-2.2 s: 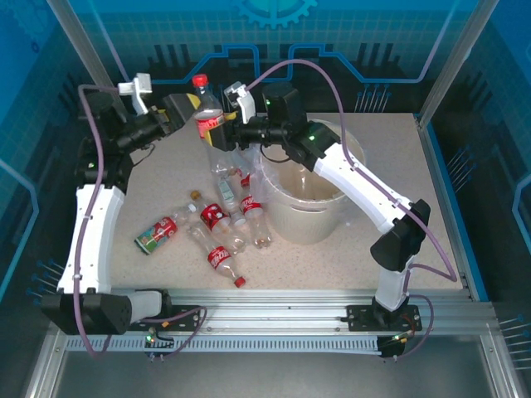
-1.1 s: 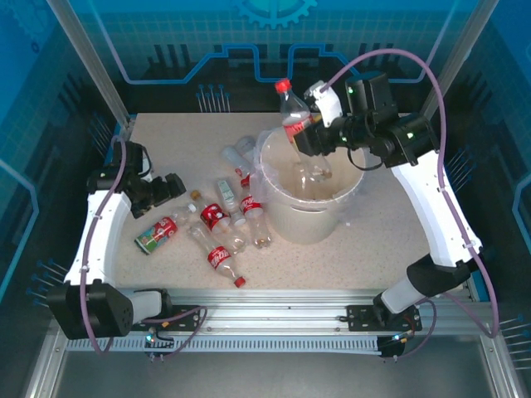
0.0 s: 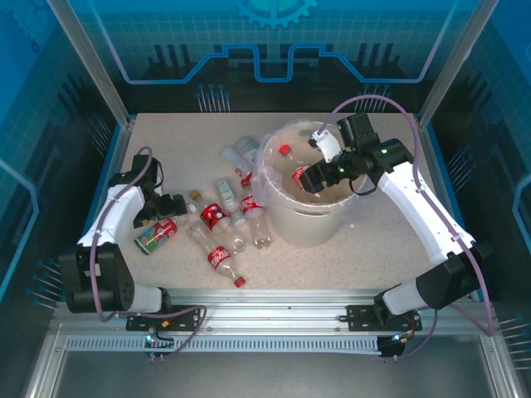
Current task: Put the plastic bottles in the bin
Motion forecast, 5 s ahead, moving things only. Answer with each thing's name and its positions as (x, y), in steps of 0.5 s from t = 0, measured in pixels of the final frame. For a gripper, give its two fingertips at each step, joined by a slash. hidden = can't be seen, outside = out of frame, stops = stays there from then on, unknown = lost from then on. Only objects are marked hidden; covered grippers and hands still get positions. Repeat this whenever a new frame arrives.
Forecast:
red and green Qoo bottle: (163, 230) (164, 229) (165, 227) (162, 218) (156, 195) (170, 166) (204, 152) (215, 148) (219, 147) (222, 146) (247, 122)
robot's left gripper: (150, 222)/(180, 214) (155, 223)/(185, 223) (161, 217)/(184, 219) (164, 212)/(181, 213) (154, 185)/(172, 184) (162, 148)/(177, 141) (195, 129)/(203, 120) (215, 128)/(221, 118) (216, 127)/(222, 118) (213, 131)/(223, 115) (190, 133)/(199, 117)
robot's right gripper: (303, 181)/(323, 168) (304, 165)/(326, 152) (312, 150)/(337, 140) (314, 151)/(339, 142) (314, 151)/(339, 142) (304, 145)/(327, 136) (262, 139)/(282, 125) (220, 157)/(237, 142) (215, 158)/(227, 149) (214, 154)/(224, 146) (227, 134)/(237, 127)

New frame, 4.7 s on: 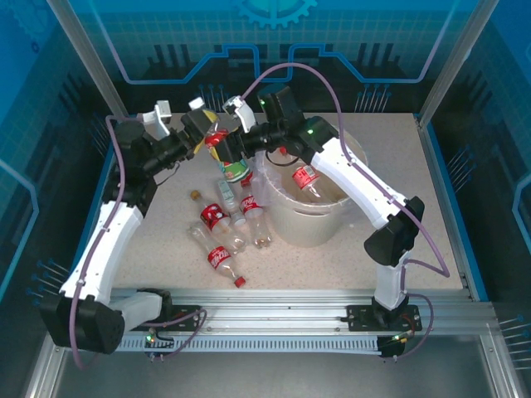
red and green Qoo bottle: (222, 145) (264, 106) (312, 139) (321, 161) (325, 171) (327, 174) stops
robot's left gripper: (204, 133)/(213, 117) (192, 147)/(204, 129) (208, 165)/(227, 150) (213, 168)/(233, 154) (217, 168)/(237, 155) (217, 169)/(237, 156) (203, 185)/(228, 174) (185, 230)/(209, 218) (190, 253)/(210, 238) (197, 250)/(212, 238) (197, 250)/(208, 240)
robot's right gripper: (214, 151)/(223, 143) (256, 116)/(267, 109) (302, 147)/(314, 140) (316, 178)/(328, 171) (316, 162)/(336, 150) (315, 171)/(327, 164) (309, 153)/(326, 144) (305, 147)/(323, 138) (304, 149)/(323, 140) stops

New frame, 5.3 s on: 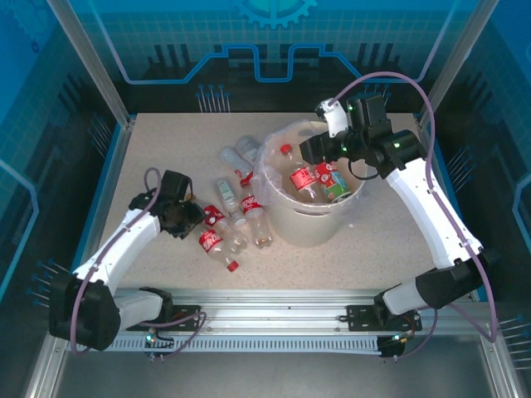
red-capped Coca-Cola bottle: (303, 179) (303, 179) (303, 179) (303, 179) (303, 179) (306, 179) (308, 179) (310, 179) (317, 178) (322, 178) (324, 178)
red and green Qoo bottle: (328, 176) (328, 176) (328, 176) (328, 176) (328, 176) (327, 175) (327, 174) (329, 174) (337, 174) (342, 173) (344, 173)
red-capped Coca-Cola bottle: (207, 237) (202, 172) (229, 109) (302, 138) (306, 168) (299, 173) (292, 177) (292, 179) (299, 178) (304, 176) (305, 176)
white bin with plastic liner: (309, 183) (309, 183) (309, 183) (309, 183) (309, 183) (309, 183) (309, 183) (310, 183) (318, 183) (323, 183) (325, 182)
robot's left gripper: (192, 229)/(202, 220) (188, 154)/(197, 148) (219, 76)/(227, 73) (301, 119)/(311, 118) (300, 150)/(315, 147) (268, 134)/(289, 129) (250, 142)/(262, 137) (263, 156)/(271, 151) (277, 151)/(285, 147) (284, 149)/(292, 145) (259, 147)/(283, 136)
robot's right gripper: (302, 148)/(321, 140) (289, 143)/(307, 131) (305, 135)/(326, 127) (332, 128)/(353, 126) (327, 133)/(347, 131) (305, 147)/(323, 141) (290, 171)/(300, 166) (295, 172)/(303, 169) (322, 156)/(332, 154) (325, 168)/(334, 166) (323, 144)/(338, 141)

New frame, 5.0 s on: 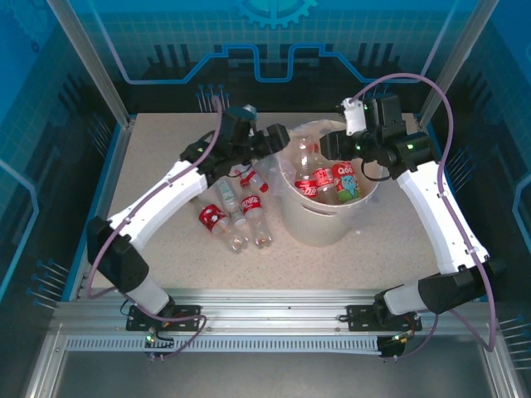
yellow-capped bottle with red label: (217, 223) (217, 223) (217, 222) (216, 219) (214, 217) (211, 192) (236, 137) (293, 113) (326, 129) (329, 152) (327, 166)
robot's left gripper: (260, 148)/(284, 137) (190, 179)/(214, 162) (191, 228)/(211, 210) (200, 219)/(213, 206) (200, 217)/(210, 206) (193, 193)/(204, 183) (211, 123)/(223, 116) (292, 104)/(305, 102) (316, 116)/(333, 116) (314, 135)/(342, 134) (270, 123)/(295, 119)
robot's right gripper: (323, 144)/(338, 141) (320, 142)/(337, 138) (321, 146)/(340, 142) (323, 149)/(342, 145) (323, 150)/(342, 146) (321, 146)/(340, 142) (284, 145)/(302, 136) (321, 132)/(341, 131) (343, 143)/(365, 144) (349, 146)/(371, 147) (327, 152)/(340, 150)

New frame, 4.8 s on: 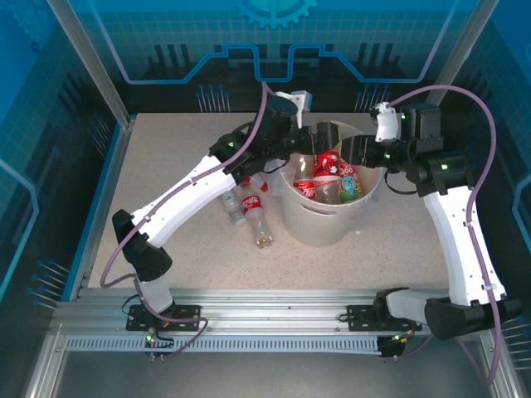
small clear bottle with pale label: (230, 201) (230, 201) (230, 201) (230, 201) (230, 201) (229, 200) (227, 180) (232, 148) (239, 140) (246, 131) (296, 144)
robot's left gripper: (306, 132)/(333, 132) (223, 144)/(246, 136) (212, 184)/(233, 173) (213, 195)/(235, 185) (217, 199)/(235, 190) (220, 197)/(233, 190) (215, 172)/(229, 164) (216, 138)/(226, 129) (233, 130)/(241, 122) (227, 130)/(243, 114) (218, 133)/(234, 118)
robot's right gripper: (342, 147)/(359, 146) (322, 158)/(332, 157) (321, 156)/(331, 155) (340, 143)/(357, 142) (343, 148)/(360, 147) (343, 149)/(360, 148) (326, 147)/(341, 146) (264, 154)/(280, 147) (245, 154)/(259, 149) (246, 150)/(255, 147) (299, 135)/(308, 133)

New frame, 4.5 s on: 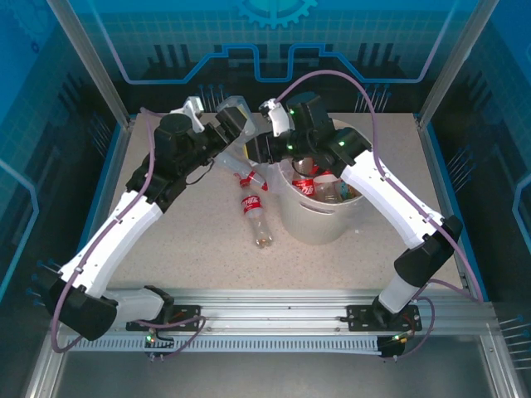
small clear bottle with pale label: (246, 131) (296, 144) (345, 158) (351, 175) stops
red-capped Coca-Cola bottle: (255, 213) (255, 213) (255, 213) (255, 213) (255, 213) (255, 213) (255, 213) (254, 213) (252, 212) (247, 189) (244, 171)
robot's left gripper: (227, 130)/(242, 114) (218, 133)/(235, 118) (251, 143)/(269, 136) (258, 149)/(276, 143) (255, 146)/(273, 140) (225, 149)/(242, 141) (226, 199)/(248, 187) (238, 211)/(255, 201) (239, 207)/(253, 199) (230, 169)/(241, 163) (239, 155)/(248, 158)
robot's right gripper: (246, 150)/(255, 147) (301, 135)/(310, 133) (347, 173)/(358, 173) (349, 166)/(370, 163) (338, 159)/(348, 158) (329, 162)/(339, 161) (331, 151)/(347, 149) (332, 154)/(350, 152) (332, 156)/(350, 154) (326, 155)/(343, 153) (284, 144)/(302, 140)

